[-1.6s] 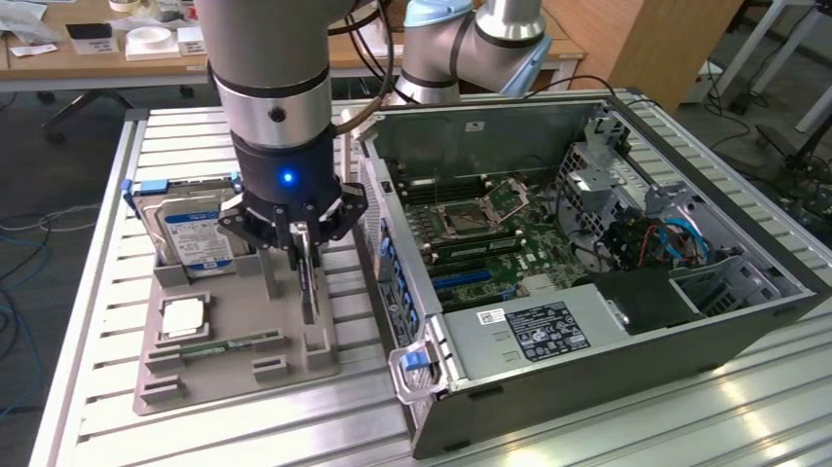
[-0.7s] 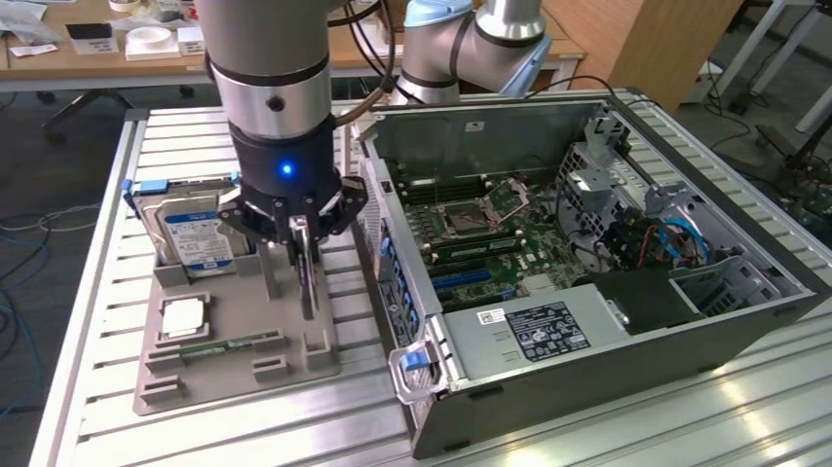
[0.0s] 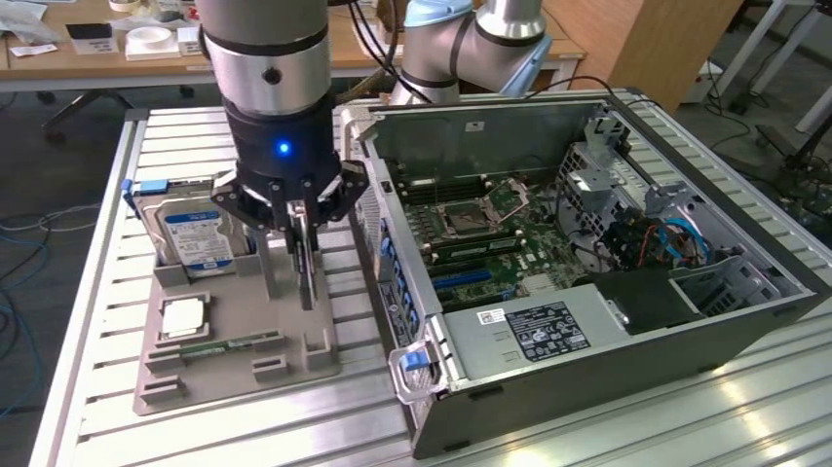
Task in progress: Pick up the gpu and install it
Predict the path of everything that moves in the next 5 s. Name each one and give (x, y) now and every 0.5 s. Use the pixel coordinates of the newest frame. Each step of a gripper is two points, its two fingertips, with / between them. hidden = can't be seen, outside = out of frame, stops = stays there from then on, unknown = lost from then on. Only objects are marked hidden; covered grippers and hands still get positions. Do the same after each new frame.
graphics card: (303, 256) (301, 243) (300, 232) (299, 222) (298, 213) (297, 209) (297, 205) (297, 201) stops
gripper: (312, 245)/(295, 247) (311, 234)/(293, 236) (309, 223)/(292, 225) (308, 214)/(290, 216) (308, 206)/(289, 208) (307, 200)/(288, 202) (307, 197)/(288, 199) (307, 195)/(287, 197) stops

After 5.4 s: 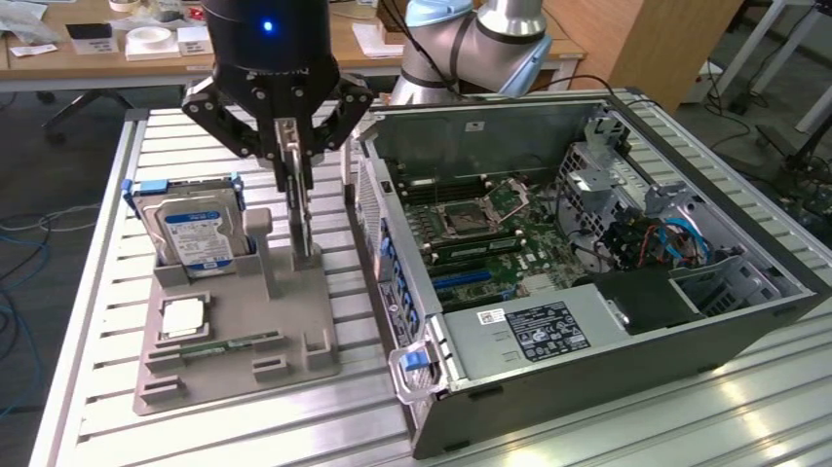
graphics card: (295, 188) (293, 181) (292, 175) (292, 172) (291, 168) (291, 165) (291, 161) (291, 158) stops
gripper: (305, 184)/(286, 186) (304, 176)/(284, 178) (304, 170)/(283, 171) (303, 166)/(283, 167) (303, 166)/(283, 167) (303, 165)/(283, 167) (303, 162)/(282, 164) (302, 156)/(281, 158) stops

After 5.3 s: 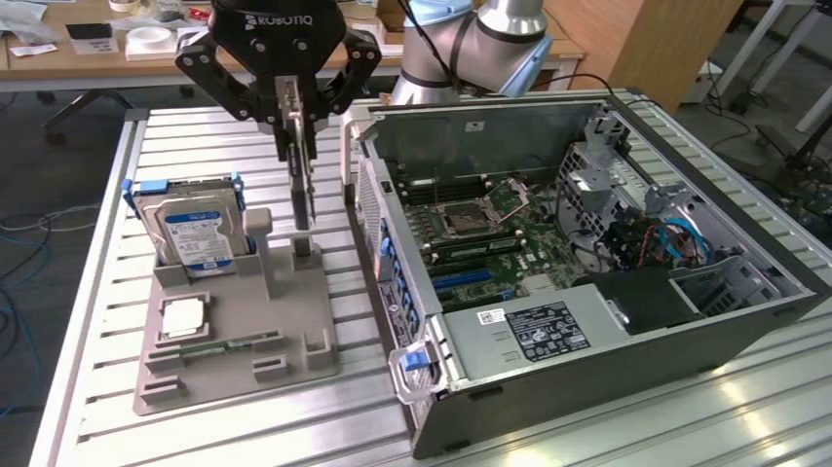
graphics card: (296, 154) (304, 153) (314, 152) (327, 151) (338, 150) (348, 149) (359, 148) (370, 147) (382, 146) (395, 145) (408, 144)
gripper: (308, 154)/(287, 156) (315, 153)/(294, 155) (324, 152)/(304, 154) (334, 151)/(314, 152) (345, 150)/(325, 151) (355, 148)/(335, 150) (366, 147)/(347, 149) (378, 146)/(359, 148) (389, 145)/(370, 146) (401, 144)/(382, 145) (412, 143)/(393, 144)

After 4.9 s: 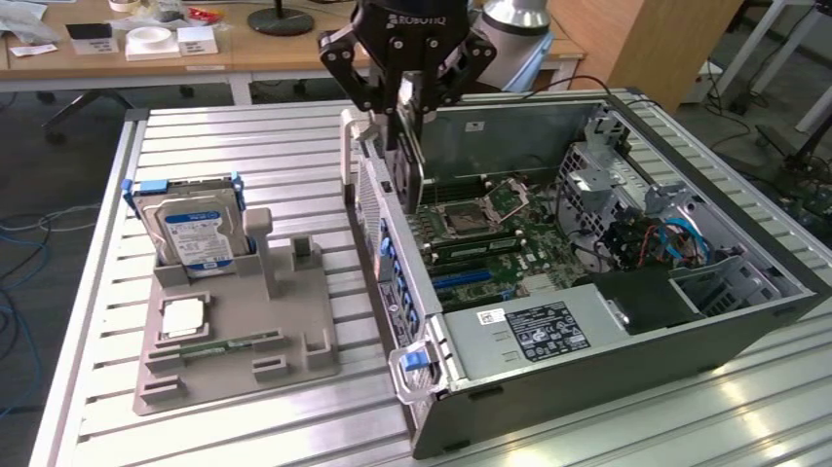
graphics card: (406, 144) (417, 143) (428, 142) (439, 141) (449, 140) (460, 139) (471, 138) (482, 137) (493, 136) (503, 134) (514, 133)
gripper: (409, 143)/(391, 144) (421, 142)/(402, 143) (432, 141)/(414, 142) (442, 140)/(425, 141) (453, 139)/(436, 140) (464, 138)/(447, 139) (475, 137)/(458, 138) (486, 136)/(470, 137) (497, 135)/(481, 136) (508, 134)/(492, 135) (519, 133)/(503, 134)

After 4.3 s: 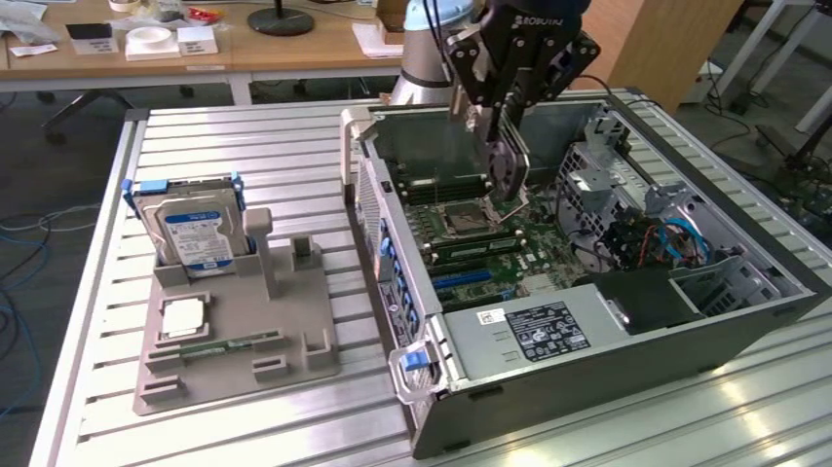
graphics card: (499, 135) (510, 134) (520, 133) (530, 131) (540, 130) (550, 129) (566, 127) (581, 126) (595, 124) (604, 123) (612, 122)
gripper: (504, 134)/(488, 136) (514, 134)/(498, 135) (525, 132)/(510, 134) (537, 132)/(521, 133) (548, 131)/(533, 132) (560, 129)/(545, 130) (574, 128)/(560, 129) (589, 127)/(575, 128) (605, 125)/(591, 126) (617, 124)/(604, 125) (625, 123)/(612, 124)

